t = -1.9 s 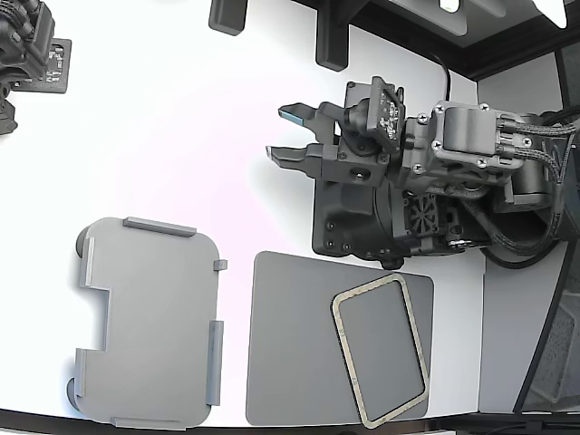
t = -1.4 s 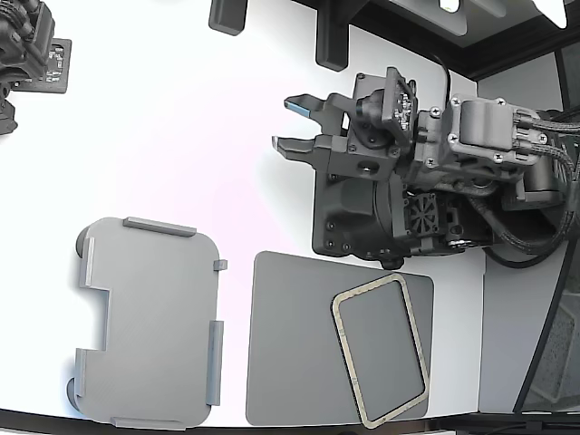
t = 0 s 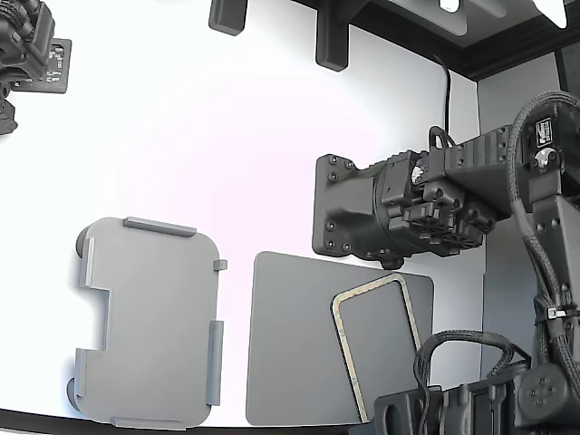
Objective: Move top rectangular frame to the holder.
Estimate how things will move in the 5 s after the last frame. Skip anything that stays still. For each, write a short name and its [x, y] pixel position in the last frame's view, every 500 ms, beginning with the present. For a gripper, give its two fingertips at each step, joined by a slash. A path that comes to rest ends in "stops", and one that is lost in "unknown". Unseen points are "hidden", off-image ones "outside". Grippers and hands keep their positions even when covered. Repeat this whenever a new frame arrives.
tan rectangular frame: [382, 349] [382, 349] [382, 349] [382, 349] [375, 365] [363, 392] [351, 419] [309, 419] [262, 404] [195, 348] [163, 322]
right gripper: outside [391, 415]/[372, 422] [381, 395]/[357, 401] [368, 389]/[352, 394] [355, 392]/[344, 397] [342, 401]/[335, 407] [329, 410]/[325, 418] [302, 381]/[301, 389] [278, 336]/[277, 345] [237, 310]/[235, 314] [215, 303]/[212, 304]

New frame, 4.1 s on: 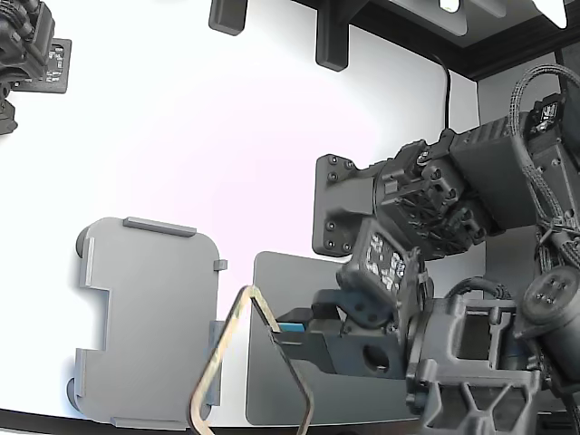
tan rectangular frame: [253, 401] [180, 335] [162, 322] [157, 322] [154, 323] stops
right gripper: [274, 327]/[273, 336] [228, 306]/[225, 309] [214, 303]/[211, 305] [209, 305]/[205, 306] [205, 305]/[201, 306] [204, 304]/[200, 305] [204, 303]/[195, 305] [205, 301]/[186, 303] [227, 222]/[208, 241] [263, 116]/[248, 158] [283, 109]/[274, 154]

